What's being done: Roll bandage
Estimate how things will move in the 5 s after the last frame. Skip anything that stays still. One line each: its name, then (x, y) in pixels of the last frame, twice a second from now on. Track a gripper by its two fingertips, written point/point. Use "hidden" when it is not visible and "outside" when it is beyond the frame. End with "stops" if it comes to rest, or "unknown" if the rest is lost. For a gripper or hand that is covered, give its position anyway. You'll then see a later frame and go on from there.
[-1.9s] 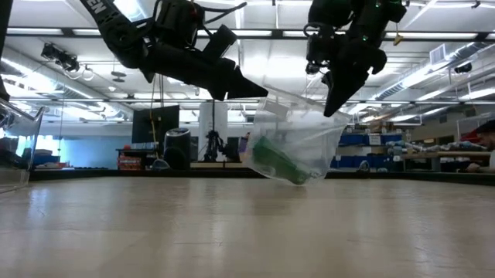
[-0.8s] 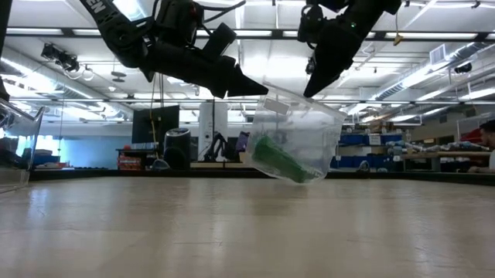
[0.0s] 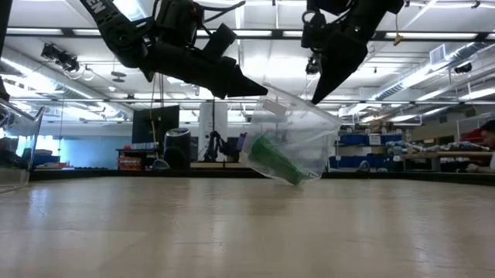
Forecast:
robot's right gripper: (315, 102)/(314, 102) (313, 99)/(313, 99) (306, 97)/(305, 98) (310, 106)/(310, 106) (312, 98)/(312, 97) (308, 95)/(306, 95) (310, 103)/(309, 103) (321, 109)/(320, 109) (309, 100)/(308, 99) (306, 108)/(305, 107) (312, 109)/(312, 109)

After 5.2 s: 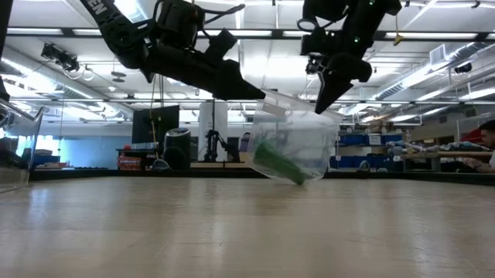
zip bag with green bandage: (292, 137) (293, 138) (285, 129) (270, 119) (265, 122) (267, 123) (282, 124) (285, 126) (287, 127) (292, 123) (305, 109)
clear plastic bin: (6, 147) (6, 147) (6, 147) (6, 147) (6, 147) (6, 147) (6, 147) (6, 147) (6, 147) (51, 131) (122, 130)
zip bag with pink bandage: hidden hidden hidden hidden hidden hidden hidden hidden hidden (71, 97) (153, 101)
robot's left gripper: (263, 96)/(263, 96) (263, 96)/(263, 96) (263, 95)/(263, 95) (245, 75)/(245, 75) (245, 71)/(245, 71) (242, 75)/(242, 75) (167, 84)/(163, 83) (25, 63)/(21, 60) outside (82, 155)/(82, 155) (162, 149)/(162, 149)
robot's right gripper: (320, 113)/(319, 112) (335, 118)/(334, 118) (339, 114)/(337, 113) (332, 72)/(331, 75) (283, 78)/(283, 81) (277, 86)/(277, 87) (285, 83)/(285, 83) (286, 84)/(286, 84) (288, 86)/(288, 86) (291, 85)/(291, 85) (309, 60)/(309, 60)

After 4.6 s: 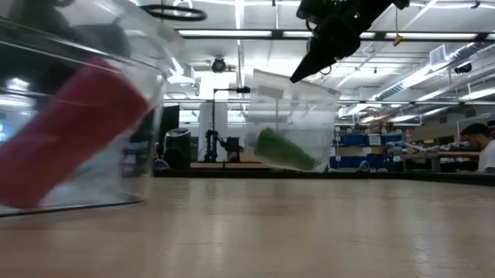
zip bag with green bandage: (293, 122) (308, 106) (321, 94) (325, 96) (328, 99) (328, 99) (325, 91) (312, 76) (295, 75) (284, 85) (278, 86)
clear plastic bin: (62, 127) (137, 130) (198, 135) (201, 142) (201, 142) (213, 142) (248, 140) (269, 139) (273, 139) stops
zip bag with pink bandage: (71, 97) (173, 102) (255, 107) (255, 113) (255, 113) (261, 112) (279, 108) (288, 107) stops
robot's left gripper: (101, 150)/(101, 150) (175, 150)/(175, 150) (219, 143)/(219, 143) (210, 85)/(210, 85) (84, 74)/(84, 74) (87, 124)/(87, 124) (150, 140)/(150, 140) (184, 132)/(184, 132) (192, 127)/(192, 127) stops
robot's right gripper: (293, 80)/(293, 80) (313, 58)/(313, 58) (321, 51)/(321, 51) (326, 57)/(326, 57) (328, 59)/(328, 59) (328, 59)/(328, 59) (327, 58)/(327, 58) (313, 14)/(313, 14) (296, 28)/(296, 28) (276, 37)/(276, 37) (272, 27)/(272, 27)

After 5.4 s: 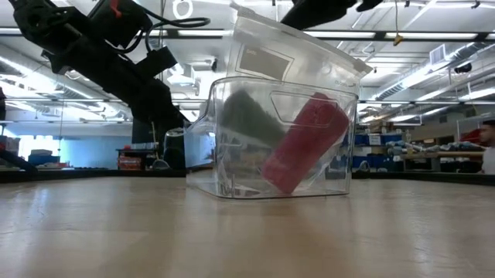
zip bag with green bandage: (280, 96) (282, 97) (279, 114) (278, 120) (278, 120) (273, 127) (273, 129) (319, 130) (332, 131) (332, 131) (297, 135)
clear plastic bin: (273, 139) (273, 139) (273, 139) (273, 139) (273, 139) (258, 145) (255, 147) (301, 148) (321, 151) (321, 151) (280, 153)
zip bag with pink bandage: (291, 107) (291, 107) (291, 107) (291, 107) (291, 107) (286, 117) (286, 120) (339, 127) (357, 130) (357, 130) (317, 135)
robot's left gripper: (191, 127)/(191, 127) (191, 127)/(191, 127) (192, 99)/(193, 99) (173, 96)/(173, 96) (169, 136)/(169, 136) (178, 140)/(177, 140) (184, 138)/(184, 138) (277, 142)/(277, 142) (283, 110)/(283, 110) (271, 90)/(271, 90) (259, 94)/(259, 94)
robot's right gripper: (279, 31)/(279, 31) (296, 28)/(296, 28) (287, 55)/(281, 58) (319, 2)/(305, 16) (369, 52)/(368, 53) (343, 106)/(343, 106) (348, 67)/(348, 67) (355, 64)/(355, 64) (376, 87)/(376, 87) (394, 129)/(394, 129) (355, 130)/(355, 130)

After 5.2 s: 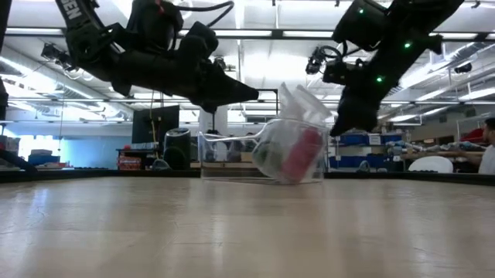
zip bag with green bandage: (283, 137) (293, 140) (302, 143) (309, 146) (308, 148) (302, 149) stops
clear plastic bin: (263, 154) (271, 155) (279, 156) (286, 156) (286, 157) (282, 157) stops
zip bag with pink bandage: (301, 137) (310, 141) (319, 144) (326, 148) (325, 151) (320, 152) stops
robot's left gripper: (258, 95)/(258, 95) (264, 141)/(264, 141) (305, 134)/(306, 134) (314, 102)/(314, 101) (281, 80)/(281, 80) (232, 88)/(232, 87) (170, 98)/(170, 98) (154, 94)/(154, 94) (137, 83)/(137, 83) stops
robot's right gripper: (332, 134)/(332, 134) (329, 88)/(329, 88) (336, 77)/(336, 77) (342, 117)/(342, 117) (336, 143)/(336, 143) (331, 134)/(331, 134) (325, 113)/(325, 113) (358, 85)/(358, 85) (390, 80)/(390, 80) (390, 77)/(390, 77) (385, 86)/(384, 86)

